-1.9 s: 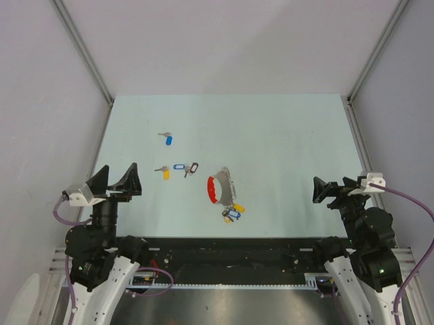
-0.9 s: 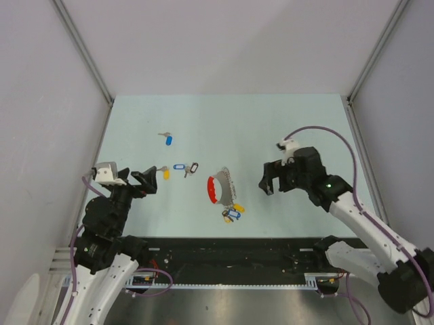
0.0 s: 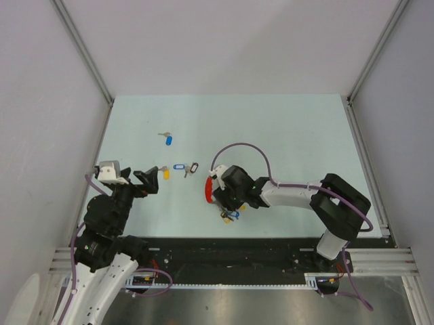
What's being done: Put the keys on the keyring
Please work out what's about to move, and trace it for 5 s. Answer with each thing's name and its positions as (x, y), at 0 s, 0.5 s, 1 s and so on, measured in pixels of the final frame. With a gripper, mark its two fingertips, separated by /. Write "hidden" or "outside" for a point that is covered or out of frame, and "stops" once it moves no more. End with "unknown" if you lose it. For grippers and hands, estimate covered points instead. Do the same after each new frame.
metal key holder with red handle: (220, 192) (214, 196) (214, 196) (214, 196) (214, 196) (214, 196) (223, 193) (226, 168) (229, 177) (232, 190) (225, 193)
robot's left gripper: (131, 167)/(156, 166) (132, 167)/(157, 167) (133, 167)/(157, 166) (133, 167)/(158, 166) (134, 167)/(159, 166) (137, 167)/(161, 167) (157, 164)/(179, 171) (194, 151)/(208, 169) (199, 152)/(212, 173) (189, 160)/(205, 179) (187, 160)/(204, 178)
robot's right gripper: (223, 208)/(232, 199) (214, 205)/(221, 197) (221, 201)/(222, 199) (220, 203)/(222, 201) (220, 203)/(221, 201) (221, 201)/(221, 201) (227, 188)/(227, 188) (238, 167)/(238, 167) (238, 170)/(238, 170) (237, 185)/(237, 185) (230, 196)/(230, 196)

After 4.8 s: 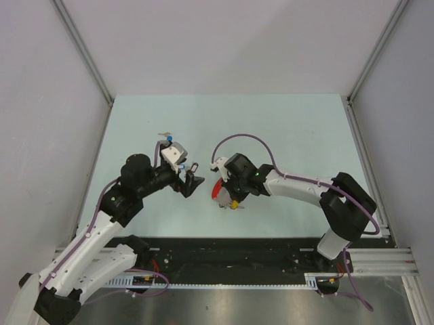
metal key holder with red handle: (225, 193) (224, 192) (222, 191) (221, 192) (221, 195) (222, 197) (222, 205) (223, 212) (228, 212) (221, 205) (214, 206)
robot's left gripper: (187, 160)/(204, 178) (189, 162)/(205, 181) (201, 165)/(212, 183) (217, 175)/(223, 187) (223, 184)/(227, 195) (224, 187)/(227, 195) (225, 192)/(227, 199) (227, 199)/(228, 203) (227, 201)/(227, 201) (218, 193)/(218, 193) (211, 197)/(211, 197)
robot's right gripper: (233, 197)/(233, 197) (233, 185)/(233, 185) (232, 185)/(232, 185) (230, 190)/(230, 190) (230, 190)/(230, 190) (228, 193)/(228, 193) (227, 197)/(227, 197) (227, 201)/(227, 201) (227, 202)/(227, 202) (236, 196)/(240, 181) (236, 181)/(243, 170)

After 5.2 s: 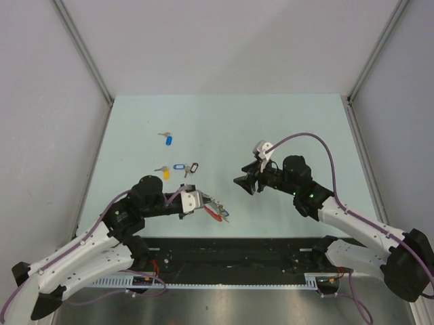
metal key holder with red handle: (213, 209) (209, 203) (198, 189) (177, 177) (169, 174) (164, 173) (166, 173) (169, 174) (170, 174) stops
key with blue and white tag: (182, 169) (182, 169) (182, 169) hidden hidden (189, 170) (207, 175) (224, 179) (230, 188) (231, 191) (231, 191)
key with black and white tag: (193, 168) (193, 168) hidden (193, 168) (193, 168) (195, 170) (199, 174) (202, 178) stops
robot's left gripper: (211, 200)/(211, 200) (212, 200)/(212, 200) (193, 181)/(193, 181) (155, 162)/(155, 162) (153, 161)/(153, 161) (154, 161)/(154, 161) (157, 162)/(157, 162) (161, 163)/(161, 163) (163, 163)/(163, 163) stops
robot's right gripper: (234, 179)/(241, 169) (229, 179)/(235, 169) (213, 166)/(219, 160) (186, 164)/(192, 158) (185, 163)/(188, 160) (186, 165)/(187, 165) (201, 162)/(201, 162) (223, 174)/(223, 174) (236, 197)/(238, 195) (238, 193)/(243, 189) (236, 196)/(240, 193)

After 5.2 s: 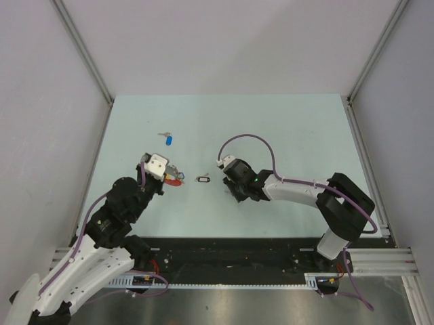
metal key holder with red handle: (172, 175) (172, 175) (174, 174) (187, 183) (206, 196) (218, 191) (222, 194) (229, 203) (237, 209) stops
key with blue and white tag: (231, 192) hidden hidden hidden (242, 179) (238, 181) (236, 186) (247, 185) (266, 179) (271, 179) (273, 179)
robot's left gripper: (166, 164)/(166, 164) (166, 164)/(166, 164) (167, 164)/(167, 164) (187, 174)/(187, 174) (206, 187)/(206, 187) (222, 183)/(222, 183) (223, 186)/(223, 186) (235, 194)/(235, 194) (244, 210)/(244, 210) stops
robot's right gripper: (236, 195)/(240, 192) (236, 196)/(238, 194) (239, 195)/(239, 195) (238, 186)/(238, 186) (244, 177)/(244, 177) (238, 177)/(238, 177) (236, 186)/(236, 186) (247, 180)/(247, 180) (270, 177)/(270, 177) (276, 177)/(276, 177) (275, 177)/(275, 177)

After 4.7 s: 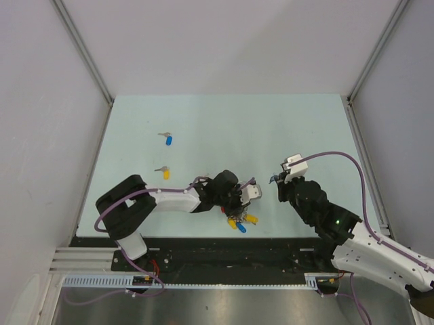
metal key holder with red handle: (237, 208) (238, 207) (238, 206) (239, 204) (238, 202) (237, 199) (237, 195) stops
key with blue and white tag: (273, 179) (273, 179) (270, 181) (266, 185) (258, 198) (248, 206) (243, 205) stops
robot's left gripper: (243, 207)/(244, 210) (245, 208)/(246, 212) (247, 210)/(247, 210) (241, 212)/(241, 212) (237, 208)/(237, 208) (235, 200)/(235, 200) stops
robot's right gripper: (275, 177)/(275, 177) (275, 177)/(275, 177) (275, 177)/(275, 177) (269, 182)/(269, 182) (259, 198)/(259, 198) (248, 210)/(248, 210) (245, 204)/(245, 204) stops

